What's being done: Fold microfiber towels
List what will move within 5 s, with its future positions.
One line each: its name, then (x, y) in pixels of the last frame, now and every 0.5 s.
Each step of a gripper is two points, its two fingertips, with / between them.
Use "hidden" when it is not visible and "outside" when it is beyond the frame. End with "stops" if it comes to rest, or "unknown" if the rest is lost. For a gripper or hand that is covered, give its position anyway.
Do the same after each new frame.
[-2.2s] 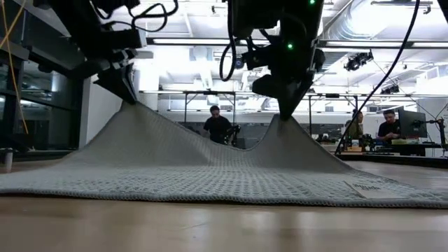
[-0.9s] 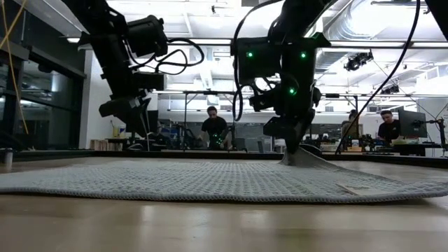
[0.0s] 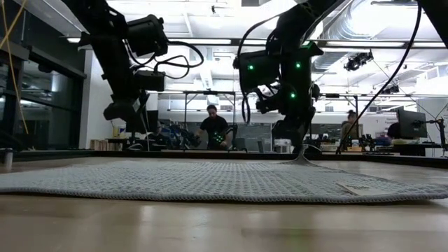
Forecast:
robot's left gripper: (146, 126)/(144, 131) (148, 118)/(146, 123) (135, 111)/(130, 115) (103, 132)/(92, 133) (88, 146)/(74, 146) (88, 151)/(75, 152) (82, 161)/(71, 162) (85, 165)/(75, 165) stops
robot's right gripper: (297, 145)/(300, 138) (287, 117)/(292, 112) (296, 109)/(297, 108) (310, 102)/(306, 105) (311, 100)/(307, 104) (310, 105)/(307, 108) (320, 126)/(316, 128) (329, 140)/(323, 142) (332, 154)/(326, 155) (330, 171)/(325, 170) (332, 180)/(327, 179)

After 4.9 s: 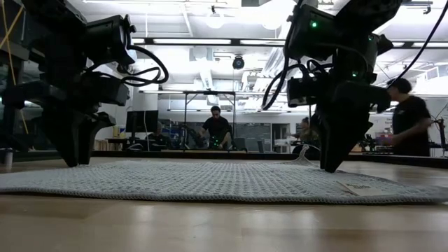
gray waffle-weave towel: (224, 178) (224, 179) (224, 179) (224, 179) (222, 176) (220, 169) (221, 155) (223, 141) (222, 128) (226, 115) (225, 93)
robot's left gripper: (84, 165)/(74, 165) (82, 165)/(72, 165) (77, 166)/(67, 165) (72, 166)/(71, 166) (69, 165)/(69, 165) (90, 141)/(90, 141) (96, 129)/(96, 129) (112, 85)/(112, 85) (97, 65)/(97, 65) (75, 53)/(75, 53) (11, 1)/(11, 1)
robot's right gripper: (331, 179)/(326, 179) (341, 186)/(335, 184) (342, 187)/(336, 183) (338, 185)/(337, 184) (337, 177)/(337, 177) (337, 155)/(337, 155) (336, 120)/(336, 120) (342, 108)/(342, 108) (333, 65)/(333, 65) (346, 34)/(345, 34) outside

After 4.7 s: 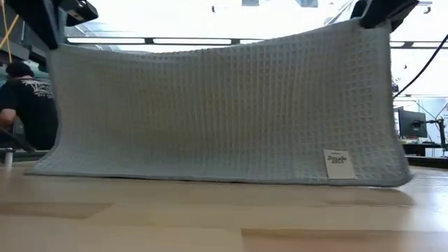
gray waffle-weave towel: (227, 112) (224, 80) (231, 136) (231, 143) (220, 143) (218, 149) (224, 162) (211, 176) (216, 178) stops
robot's left gripper: (57, 47)/(57, 47) outside (61, 114)/(61, 114) (64, 108)/(64, 108) outside (31, 98)/(31, 98) (52, 127)/(52, 127) (61, 127)/(61, 127) (69, 129)/(69, 129) (84, 143)/(84, 143) (96, 142)/(96, 142)
robot's right gripper: (365, 26)/(365, 26) outside (360, 74)/(360, 74) (361, 86)/(361, 86) (431, 3)/(431, 4) (375, 69)/(374, 70) (354, 98)/(354, 98) (345, 147)/(345, 147) (335, 151)/(335, 151) (333, 150)/(333, 150) (327, 148)/(327, 148)

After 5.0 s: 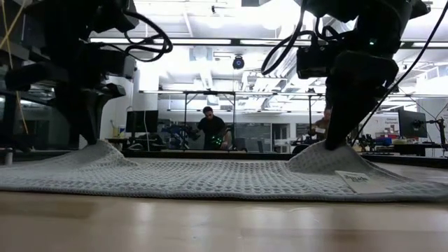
gray waffle-weave towel: (217, 176) (217, 176) (214, 174) (211, 173) (208, 173) stops
robot's left gripper: (96, 142)/(96, 142) (97, 142)/(97, 142) (80, 158)/(80, 159) (86, 157)/(83, 158) (90, 155)/(83, 158) (97, 151)/(90, 155) (103, 136)/(96, 138) (78, 139)/(68, 139) (80, 133)/(69, 133) (70, 153)/(58, 153) (72, 152)/(59, 152)
robot's right gripper: (327, 148)/(327, 148) (324, 147)/(324, 147) (315, 148)/(315, 148) (321, 151)/(321, 151) (317, 151)/(319, 151) (310, 151)/(314, 150) (305, 147)/(308, 149) (322, 143)/(323, 148) (317, 135)/(319, 141) (321, 138)/(321, 138) (325, 186)/(325, 186)

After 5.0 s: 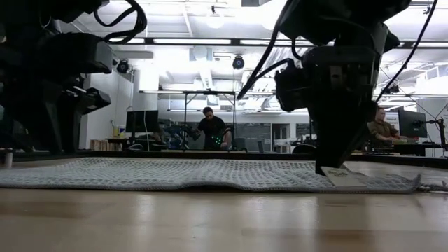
gray waffle-weave towel: (207, 174) (196, 173) (171, 171) (165, 171) (158, 171) (154, 171) (154, 171) (154, 172) (158, 174) (176, 176) (190, 178)
robot's left gripper: (72, 152)/(59, 152) (72, 152)/(59, 152) (79, 149)/(66, 149) (85, 181)/(72, 184) (100, 177)/(86, 179) (132, 176)/(119, 178) (158, 177)/(146, 178) (163, 173)/(151, 175) (172, 188)/(158, 189) (215, 187)/(203, 188) (261, 176)/(252, 177)
robot's right gripper: (325, 186)/(325, 186) (320, 189)/(320, 189) (295, 180)/(295, 180) (278, 173)/(278, 173) (271, 169)/(271, 169) (253, 155)/(253, 155) (258, 156)/(258, 156) (266, 161)/(266, 161) (267, 167)/(267, 167) (261, 161)/(261, 161) (258, 156)/(258, 156)

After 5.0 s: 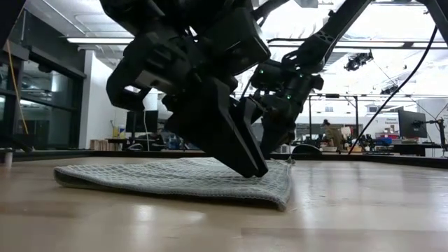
gray waffle-weave towel: (190, 178) (190, 178) (190, 178) (198, 178) (204, 178) (202, 178) (201, 178) (205, 177) (208, 176) (212, 175) (214, 175)
robot's left gripper: (261, 176)/(252, 177) (225, 157)/(215, 157) (165, 173)/(150, 171) (184, 176)/(169, 175) (192, 179)/(177, 179) (168, 181)/(152, 179) (195, 175)/(180, 174) (173, 177)/(157, 174) (171, 178)/(154, 175) (169, 167)/(152, 163) (163, 124)/(150, 122)
robot's right gripper: (258, 156)/(258, 156) (260, 155)/(260, 155) (273, 161)/(273, 161) (268, 163)/(268, 163) (263, 159)/(263, 159) (260, 152)/(260, 152) (262, 159)/(262, 159) (267, 166)/(267, 166) (268, 172)/(268, 172) (270, 158)/(270, 158) (263, 113)/(263, 113)

